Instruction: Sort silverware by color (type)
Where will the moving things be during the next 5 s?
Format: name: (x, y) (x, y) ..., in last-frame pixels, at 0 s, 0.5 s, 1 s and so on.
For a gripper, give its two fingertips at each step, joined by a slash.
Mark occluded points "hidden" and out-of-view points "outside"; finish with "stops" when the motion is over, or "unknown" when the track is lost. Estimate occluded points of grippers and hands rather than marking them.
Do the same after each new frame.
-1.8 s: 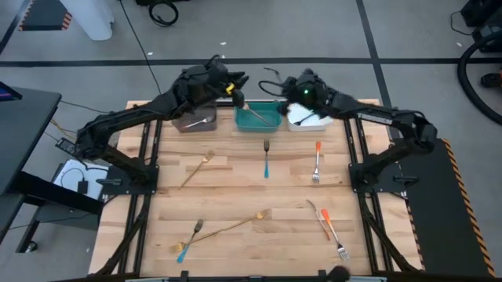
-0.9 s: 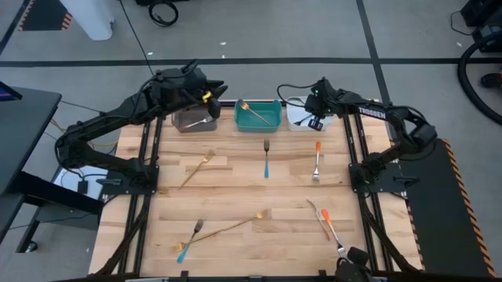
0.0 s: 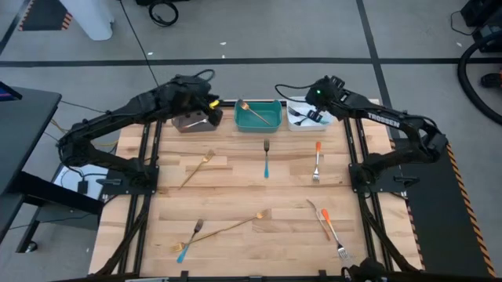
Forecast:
orange-handled fork: (319, 219) (319, 219) (319, 219) (319, 219) (319, 219) (319, 219) (319, 219) (319, 219) (306, 179) (276, 122) (268, 114)
robot's left gripper: (219, 97)/(223, 101) (214, 117)/(218, 121) (222, 110)/(226, 114) (223, 109)/(226, 113) (223, 109)/(226, 113) (223, 109)/(226, 113) (223, 109)/(226, 114) (223, 109)/(226, 113) (230, 101)/(233, 106) (248, 103)/(251, 108) (264, 112)/(266, 116)
robot's right gripper: (318, 97)/(320, 94) (316, 105)/(319, 103) (327, 157)/(330, 155) (323, 183)/(326, 181) (312, 202)/(316, 200) (315, 208)/(318, 206) (313, 207)/(317, 205) (312, 209)/(313, 208) (301, 174)/(301, 174) (275, 98)/(275, 98) (271, 99)/(271, 99)

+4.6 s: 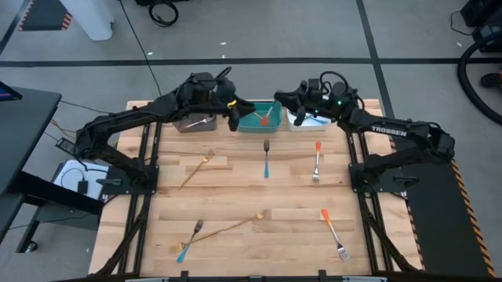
orange-handled fork: (270, 110) (267, 115) (267, 115) (266, 115) (239, 112) (194, 107) (196, 114) hidden hidden (197, 117) (197, 117)
robot's left gripper: (254, 104)/(255, 108) (266, 113)/(267, 116) (267, 111)/(268, 114) (270, 113)/(270, 113) (248, 102)/(249, 102) (197, 107)/(197, 107) (194, 113)/(196, 116) (193, 129)/(194, 132) (199, 150)/(200, 154) (224, 166)/(225, 170) (235, 173)/(236, 177)
robot's right gripper: (275, 95)/(275, 95) (269, 100)/(270, 100) (269, 101)/(269, 101) (270, 99)/(270, 99) (272, 93)/(274, 91) (272, 95)/(274, 92) (272, 95)/(274, 92) (267, 106)/(268, 103) (262, 142)/(262, 139) (277, 191)/(278, 189) (281, 197)/(283, 196)

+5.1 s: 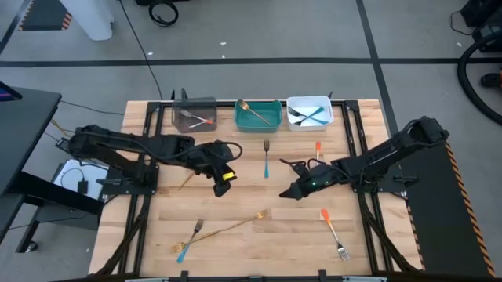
robot's right gripper: (279, 195)/(281, 195) (269, 206)/(272, 205) (263, 210)/(265, 209) (266, 209)/(268, 208) (266, 210)/(269, 209) (265, 211)/(268, 210) (263, 212)/(266, 211) (266, 211)/(267, 211) (267, 211)/(267, 211) (275, 207)/(275, 207) (267, 207)/(267, 204)

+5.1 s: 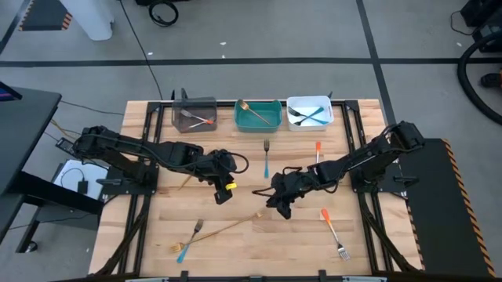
gold fork: (241, 222) (241, 222) (241, 222) (241, 222) (240, 222) (236, 224) (231, 225) (230, 226) (235, 223) (250, 213) (266, 201)
robot's left gripper: (234, 180)/(235, 184) (238, 174)/(240, 178) (230, 166)/(232, 171) (231, 166)/(232, 170) (231, 166)/(232, 171) (231, 166)/(232, 171) (231, 166)/(233, 170) stops
robot's right gripper: (266, 205)/(267, 202) (250, 194)/(251, 189) (259, 213)/(259, 208) (267, 209)/(269, 205) (265, 211)/(267, 207) (262, 214)/(264, 210) (258, 212)/(259, 209) (249, 218)/(249, 213) (255, 223)/(256, 219) (274, 206)/(275, 202) (277, 204)/(278, 200)

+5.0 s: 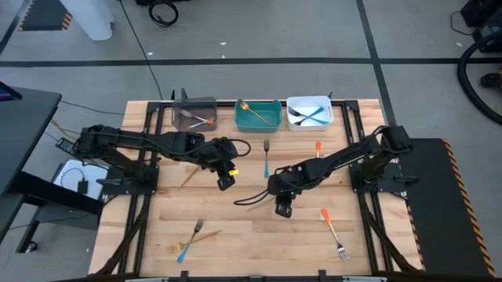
gold fork: (266, 201) (268, 197) (267, 196) hidden (260, 123) stops
robot's left gripper: (235, 166)/(236, 170) (235, 166)/(236, 170) (235, 163)/(237, 167) (234, 140)/(237, 143) (236, 114)/(239, 118) (233, 108)/(236, 112) (221, 117)/(224, 121) (205, 151)/(208, 154) (201, 162)/(203, 165) (200, 165)/(202, 167) (211, 167)/(213, 170)
robot's right gripper: (277, 204)/(278, 200) (271, 202)/(270, 197) (271, 200)/(271, 199) (269, 157)/(269, 156) (258, 106)/(258, 106) (261, 112)/(263, 109) (268, 102)/(271, 98) (278, 98)/(281, 95) (270, 121)/(273, 118) (267, 132)/(270, 128) (301, 184)/(304, 181)

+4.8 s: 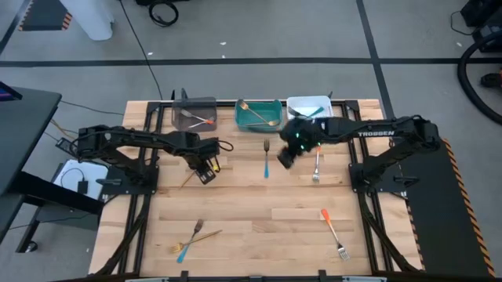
large orange-handled fork: (335, 234) (335, 234) (335, 234) (335, 234) (336, 235) (331, 224) (298, 172) (272, 138) (256, 132) (249, 128) (243, 125)
robot's left gripper: (204, 169)/(206, 172) (216, 165)/(218, 169) (222, 164)/(224, 167) (222, 164)/(224, 167) (222, 164)/(224, 167) (222, 163)/(225, 166) (241, 155)/(243, 157) (252, 133)/(253, 135) (251, 130)/(253, 133) (251, 120)/(253, 123) (249, 117)/(249, 117)
robot's right gripper: (277, 157)/(279, 154) (325, 217)/(329, 215) (338, 233)/(343, 231) (337, 233)/(341, 231) (336, 239)/(340, 236) (333, 230)/(334, 229) (297, 181)/(297, 181) (267, 134)/(267, 134) (253, 135)/(253, 135) (249, 138)/(249, 138) (248, 133)/(250, 132)

